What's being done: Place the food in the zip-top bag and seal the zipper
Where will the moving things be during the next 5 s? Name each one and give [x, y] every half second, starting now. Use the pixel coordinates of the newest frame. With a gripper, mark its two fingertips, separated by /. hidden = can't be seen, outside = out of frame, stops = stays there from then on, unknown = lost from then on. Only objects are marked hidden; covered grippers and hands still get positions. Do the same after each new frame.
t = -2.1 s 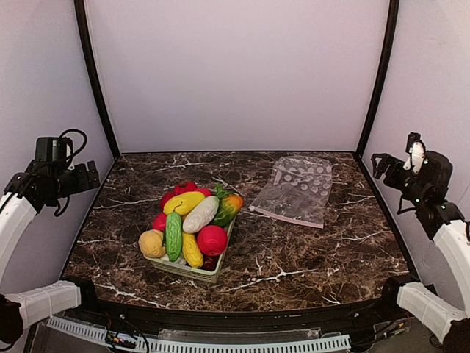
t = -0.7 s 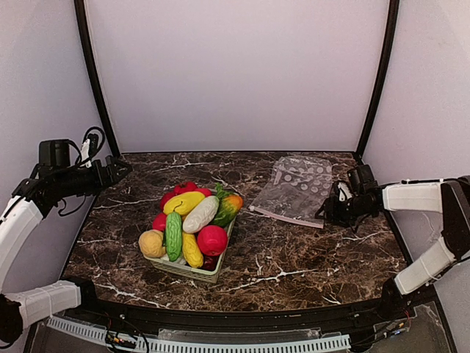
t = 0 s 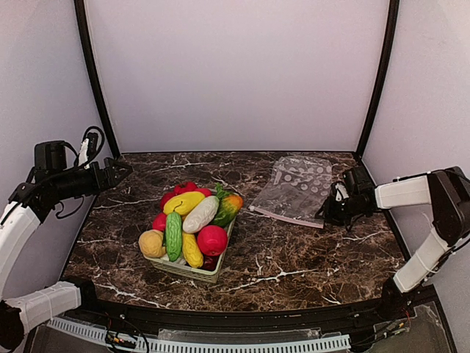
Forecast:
clear zip-top bag with white dots: [295, 191] [295, 190] [312, 170] [321, 151] [311, 152] [318, 147] [319, 148] [320, 150] [313, 158] [294, 177] [277, 197]
robot's left gripper: [116, 176]/[132, 169] [118, 174]/[133, 168] [131, 162]/[145, 157] [202, 148]/[217, 161] [225, 145]/[241, 161] [232, 141]/[247, 153] [234, 142]/[248, 151] [244, 146]/[251, 151] [245, 150]/[245, 151] [237, 166]/[237, 166] [237, 183]/[237, 183]
robot's right gripper: [316, 215]/[324, 219] [319, 215]/[319, 215] [328, 181]/[328, 182] [331, 130]/[331, 130] [333, 113]/[333, 114] [335, 108]/[335, 108] [339, 103]/[339, 103] [342, 103]/[342, 104] [338, 111]/[337, 112] [330, 124]/[330, 137] [335, 113]/[344, 117]

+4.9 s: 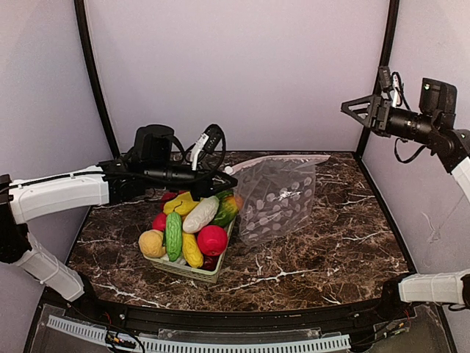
clear zip-top bag with white dots: [276, 196] [280, 204] [281, 210] [282, 210] [285, 212] [281, 211] [281, 213] [281, 215] stops
robot's left gripper: [236, 183]/[236, 183] [240, 190]/[240, 190] [240, 194]/[240, 194] [240, 194]/[241, 195] [238, 190]/[242, 196] [239, 183]/[242, 188] [238, 178]/[239, 181] stops
robot's right gripper: [341, 107]/[351, 114] [282, 152]/[289, 148] [247, 176]/[251, 171] [243, 180]/[245, 176] [247, 179]/[247, 178] [250, 168]/[250, 168] [250, 170]/[250, 170] [248, 172]/[249, 169] [240, 174]/[241, 171] stops

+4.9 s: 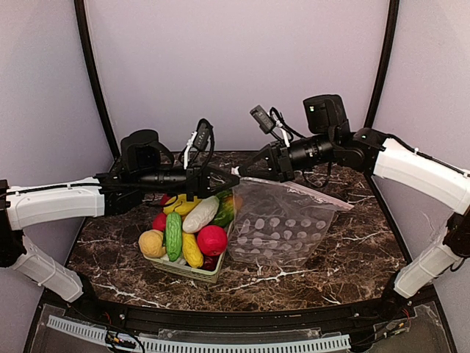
clear zip-top bag with white dots: [281, 218] [279, 216] [277, 214] [274, 213] [272, 213] [269, 210] [265, 207] [260, 202] [250, 197] [253, 193] [261, 196]
robot's left gripper: [238, 181]/[239, 181] [233, 175]/[233, 176] [229, 172]/[229, 172] [225, 169]/[225, 169] [221, 169]/[221, 169] [214, 167]/[214, 167] [210, 167]/[210, 167] [203, 165]/[203, 165] [200, 167]/[200, 167] [216, 168]/[217, 168] [231, 178]/[232, 178]
robot's right gripper: [239, 172]/[240, 172] [240, 169]/[240, 169] [247, 168]/[248, 167] [256, 167]/[256, 166] [270, 168]/[270, 167] [285, 166]/[285, 165] [299, 164]/[299, 163] [308, 163]/[309, 162] [310, 157]/[316, 156] [314, 142]/[332, 151] [304, 151]/[316, 165]

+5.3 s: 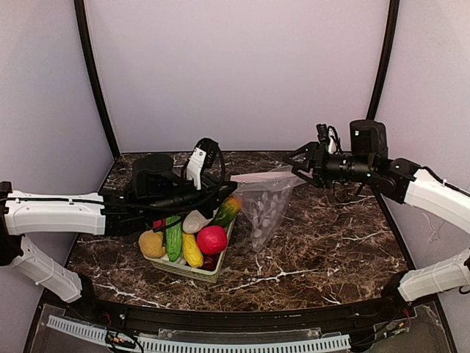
clear zip-top bag with white dots: [266, 199] [267, 197] [269, 197] [271, 197] [273, 196] [274, 196] [275, 197] [276, 196] [283, 193] [293, 187] [293, 188]
robot's left gripper: [235, 184]/[236, 185] [231, 181]/[232, 182] [231, 187]/[232, 187] [235, 191]/[236, 192] [236, 192]/[237, 192] [236, 193]/[237, 193] [239, 196]/[240, 196] [242, 202]/[242, 202] [240, 205]/[253, 213] [245, 176]/[267, 185] [267, 191]/[286, 194]
robot's right gripper: [284, 159]/[292, 170] [293, 155]/[302, 168] [290, 170]/[299, 182] [292, 175]/[298, 184] [295, 182]/[300, 191] [290, 183]/[295, 191] [287, 184]/[291, 191] [284, 188]/[286, 191] [285, 187]/[286, 187] [295, 158]/[295, 158] [289, 170]/[290, 170]

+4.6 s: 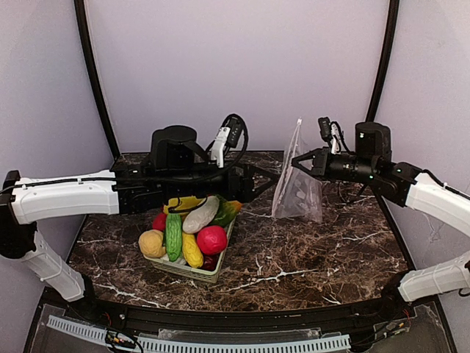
clear zip-top bag with white dots: [297, 184] [291, 189] [287, 191] [283, 191] [282, 191] [288, 199] [293, 209] [295, 225] stops
robot's left gripper: [255, 173]/[277, 180] [267, 192]/[284, 194] [273, 190]/[281, 190] [266, 190]/[267, 190] [252, 190]/[256, 190] [259, 166]/[281, 168] [255, 177]/[280, 179] [255, 188]/[277, 189] [229, 165]/[252, 163] [225, 173]/[248, 172] [222, 178]/[245, 177]
robot's right gripper: [293, 162]/[293, 162] [289, 171]/[289, 171] [285, 176]/[286, 176] [287, 179]/[287, 179] [294, 176]/[294, 176] [281, 183]/[282, 183] [283, 180]/[283, 180] [286, 184]/[288, 184] [274, 240]/[293, 235] [262, 250]/[285, 239] [275, 241]/[275, 241]

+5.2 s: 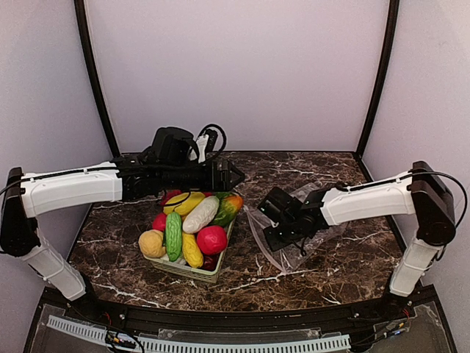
clear zip-top bag with white dots: [295, 227] [289, 199] [278, 192] [277, 191] [272, 185] [281, 183] stops
robot's left gripper: [221, 179]/[244, 177] [231, 174]/[253, 171] [244, 181]/[264, 178] [253, 181]/[255, 181] [240, 181]/[240, 181] [242, 181]/[263, 183] [201, 176]/[225, 176] [167, 191]/[189, 192] [157, 202]/[177, 203] [160, 218]/[177, 216] [166, 218]/[180, 217]
robot's right gripper: [275, 239]/[275, 238] [276, 199]/[276, 199] [275, 187]/[275, 187] [279, 182]/[279, 181] [292, 180]/[292, 179] [290, 178]/[291, 178] [286, 179]/[286, 179] [284, 179]/[285, 179] [283, 180]/[284, 180] [280, 183]/[281, 182] [280, 183]/[281, 183]

